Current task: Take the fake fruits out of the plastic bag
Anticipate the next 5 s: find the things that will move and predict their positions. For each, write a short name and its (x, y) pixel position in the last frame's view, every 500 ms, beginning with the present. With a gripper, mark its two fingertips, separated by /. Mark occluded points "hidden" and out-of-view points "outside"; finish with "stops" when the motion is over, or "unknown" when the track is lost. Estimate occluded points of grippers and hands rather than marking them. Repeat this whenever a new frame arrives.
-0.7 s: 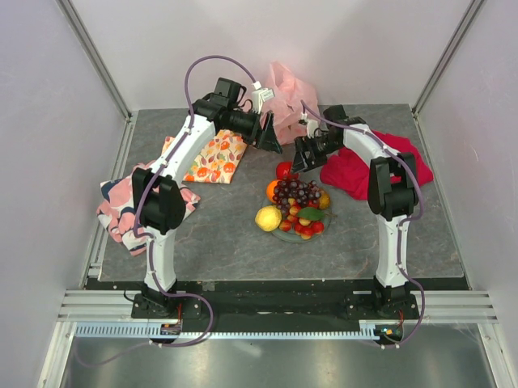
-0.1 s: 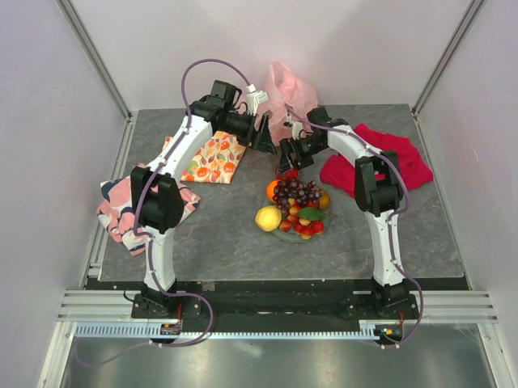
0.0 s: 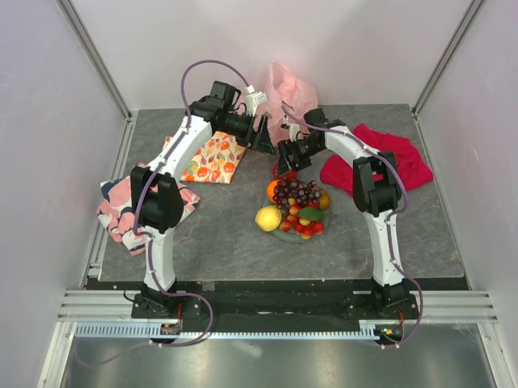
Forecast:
red apple: (284, 170) (293, 171) (301, 172) (285, 164) (270, 154) (275, 152) (276, 154) (275, 154) (277, 154) (281, 152) (290, 170)
pink plastic bag: (287, 103) (282, 105) (278, 107) (278, 107) (281, 106) (290, 103) (289, 102) (285, 101) (280, 103) stops
robot's left gripper: (264, 150)/(276, 154) (249, 170)/(260, 173) (247, 183)/(258, 185) (247, 184)/(258, 186) (253, 159)/(269, 164) (255, 150)/(273, 156) (258, 149)/(276, 156) (244, 130)/(264, 138) (234, 134)/(254, 140) (234, 135)/(253, 141) (234, 143)/(253, 148)
robot's right gripper: (277, 176)/(289, 173) (292, 168)/(304, 166) (293, 177)/(305, 175) (293, 179)/(306, 177) (303, 173)/(317, 174) (309, 168)/(323, 168) (306, 164)/(320, 163) (271, 149)/(287, 139) (270, 157)/(288, 146) (273, 157)/(285, 148) (289, 173)/(299, 159)

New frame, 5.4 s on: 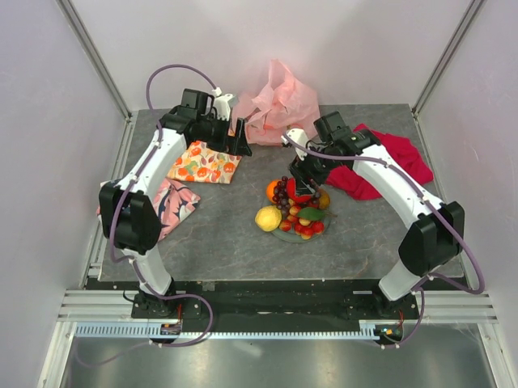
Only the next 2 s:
red apple: (299, 190) (297, 200) stops
robot's right gripper: (297, 193)/(305, 179) (296, 205)/(300, 188) (293, 203)/(299, 183) (292, 205)/(299, 181) (305, 158)/(325, 139)

